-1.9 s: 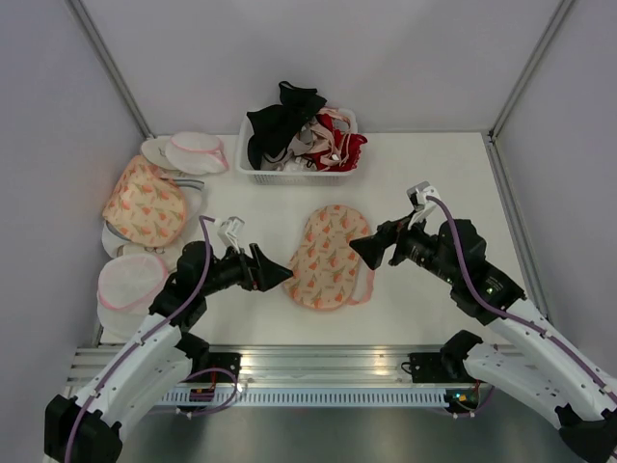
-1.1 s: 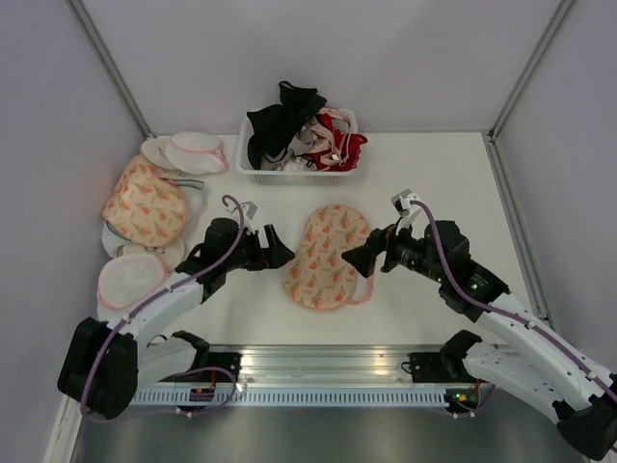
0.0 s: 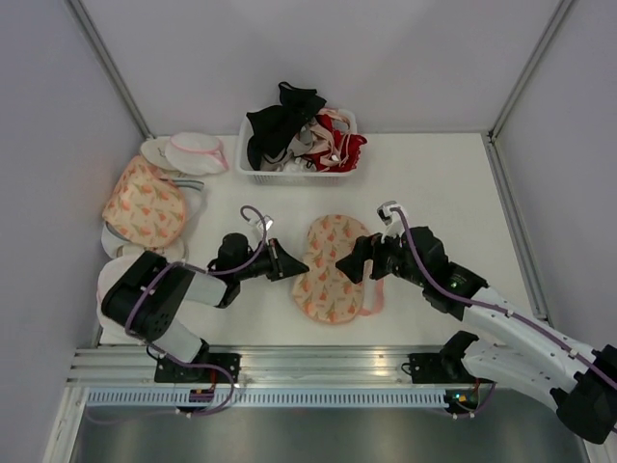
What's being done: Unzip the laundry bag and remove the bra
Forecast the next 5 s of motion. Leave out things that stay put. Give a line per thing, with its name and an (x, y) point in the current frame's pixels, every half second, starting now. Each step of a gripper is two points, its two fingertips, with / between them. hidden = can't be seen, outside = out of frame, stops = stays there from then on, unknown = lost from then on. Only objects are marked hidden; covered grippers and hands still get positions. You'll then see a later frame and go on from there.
peach patterned laundry bag: (335, 269) (288, 242) (293, 242) (301, 247) (303, 257) (299, 259) (291, 258) (283, 258) (291, 262) (290, 259) (293, 257)
robot's left gripper: (309, 266)/(309, 266) (281, 250)/(281, 250) (279, 256)/(279, 256) (285, 258)/(286, 257) (290, 283)/(306, 267) (313, 273)/(313, 273) (288, 263)/(288, 263) (278, 261)/(278, 261) (282, 263)/(282, 262) (282, 262)/(282, 262) (291, 268)/(291, 268)
robot's right gripper: (337, 263)/(361, 253) (306, 294)/(334, 276) (299, 295)/(323, 271) (304, 278)/(304, 278) (320, 291)/(320, 291) (326, 302)/(330, 295) (327, 280)/(359, 264) (306, 316)/(328, 304) (295, 314)/(306, 307) (291, 302)/(298, 295) (296, 282)/(301, 278)

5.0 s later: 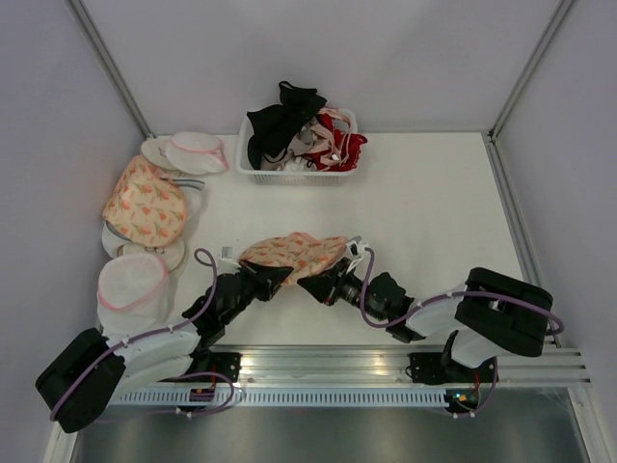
peach patterned laundry bag: (294, 257) (293, 258) (299, 267) (284, 265) (276, 263) (275, 261) (274, 259) (275, 259) (277, 260) (287, 258) (302, 254)
robot's left gripper: (292, 268)/(292, 268) (288, 266)/(288, 266) (290, 270)/(290, 270) (267, 274)/(267, 273) (271, 272)/(271, 272) (274, 271)/(274, 271) (273, 268)/(273, 268) (275, 269)/(275, 269) (275, 269)/(275, 269) (275, 275)/(276, 275) (296, 256)/(302, 252)
robot's right gripper: (298, 279)/(301, 278) (299, 282)/(299, 282) (316, 294)/(316, 294) (336, 291)/(336, 291) (304, 316)/(318, 306) (285, 313)/(298, 305) (286, 302)/(300, 296) (295, 295)/(303, 292) (307, 289)/(307, 289) (335, 291)/(335, 291) (341, 294)/(341, 294)

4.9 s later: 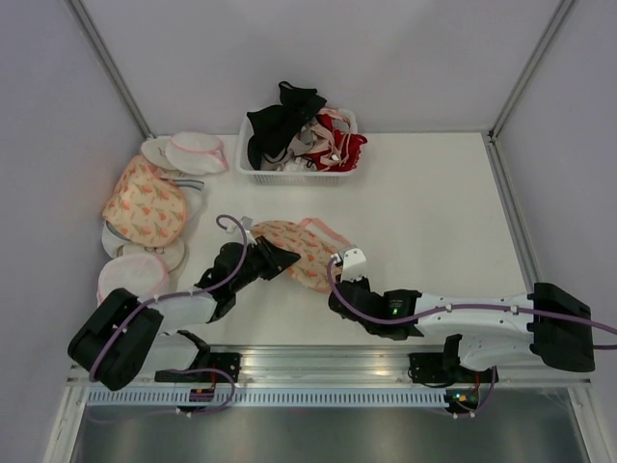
peach patterned laundry bag: (303, 254) (296, 254) (289, 249) (282, 243) (288, 247) (290, 247) (310, 240) (331, 241) (341, 248) (328, 263) (317, 270)
robot's left gripper: (296, 257)/(299, 255) (277, 268)/(294, 256) (263, 308)/(281, 293) (269, 298)/(279, 278) (276, 281)/(278, 275) (281, 275)/(281, 275) (293, 271)/(293, 271) (303, 246)/(316, 240) (280, 263)/(298, 250) (265, 289)/(281, 273) (273, 287)/(279, 278)
robot's right gripper: (341, 294)/(341, 294) (324, 299)/(324, 299) (291, 305)/(291, 305) (277, 293)/(277, 293) (277, 301)/(277, 301) (304, 291)/(304, 291) (347, 275)/(347, 275) (360, 273)/(360, 273) (339, 294)/(339, 294) (298, 298)/(298, 298) (277, 302)/(277, 302)

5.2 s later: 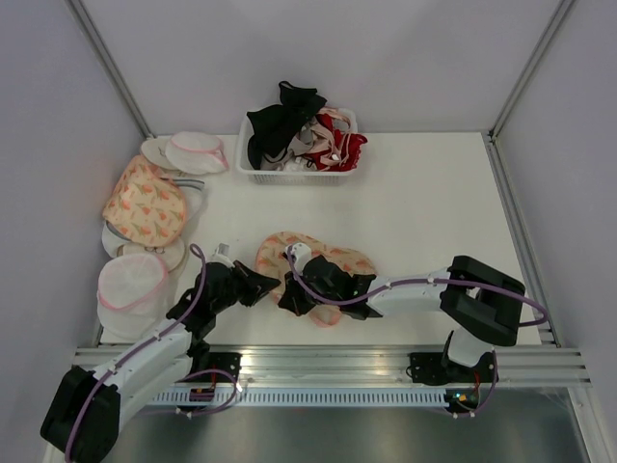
peach patterned laundry bag: (313, 273) (312, 266) (310, 252) (313, 250) (313, 252) (311, 253) (307, 254) (304, 253) (297, 246) (296, 244) (311, 249)
robot's left gripper: (278, 281)/(278, 281) (276, 272)/(276, 272) (277, 257)/(277, 257) (297, 242)/(313, 228) (264, 264)/(283, 250) (278, 290)/(293, 274) (290, 281)/(290, 281) (288, 279)/(288, 279) (289, 274)/(289, 274) (292, 274)/(292, 274) (288, 280)/(304, 273)
robot's right gripper: (280, 304)/(280, 304) (322, 298)/(322, 298) (365, 288)/(365, 288) (360, 288)/(360, 288) (310, 298)/(310, 298) (285, 302)/(285, 302) (288, 307)/(288, 307) (333, 312)/(333, 312) (352, 268)/(352, 268) (351, 262)/(351, 262) (367, 260)/(400, 254)

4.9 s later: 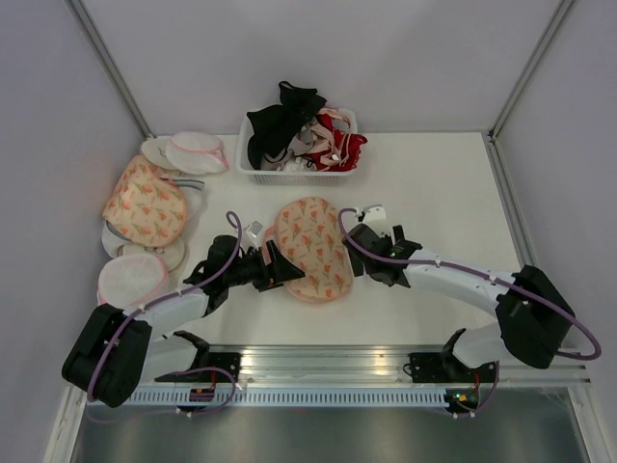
peach patterned laundry bag: (311, 249) (310, 250) (309, 250) (309, 250) (313, 248) (325, 244) (347, 246) (356, 247) (343, 246) stops
robot's left gripper: (289, 280)/(304, 273) (263, 265)/(282, 257) (236, 272)/(254, 258) (233, 280)/(251, 263) (233, 282)/(250, 265) (236, 284)/(254, 267) (250, 283)/(270, 269) (257, 281)/(275, 267) stops
robot's right gripper: (364, 262)/(395, 255) (338, 261)/(369, 250) (289, 269)/(309, 257) (272, 265)/(283, 259) (288, 261)/(288, 261) (339, 217)/(339, 217) (415, 222)/(436, 228) (354, 228)/(373, 230) (334, 236)/(343, 239) (329, 238)/(337, 239) (310, 245)/(310, 245)

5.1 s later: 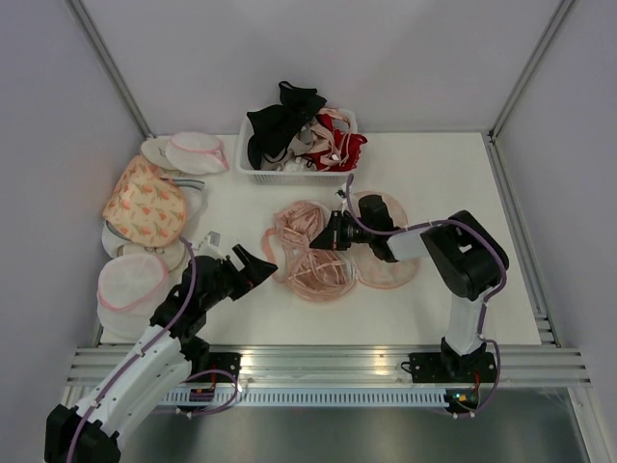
peach patterned laundry bag: (342, 246) (342, 246) (342, 246) (342, 246) (342, 246) (342, 246) (342, 246) (342, 246) (342, 246) (345, 246) (365, 248)
pink satin bra: (310, 250) (309, 211) (292, 124) (297, 129) (304, 134) (311, 135) (317, 135) stops
robot's right gripper: (311, 245)/(311, 245) (302, 185)/(302, 185) (287, 94)/(287, 94) (301, 108)/(301, 108) (304, 117)/(326, 121) (324, 84)/(354, 87) (364, 146)/(395, 151) (413, 238)/(442, 248) (413, 267)/(427, 273) (421, 265)/(421, 265) (396, 229)/(396, 229)

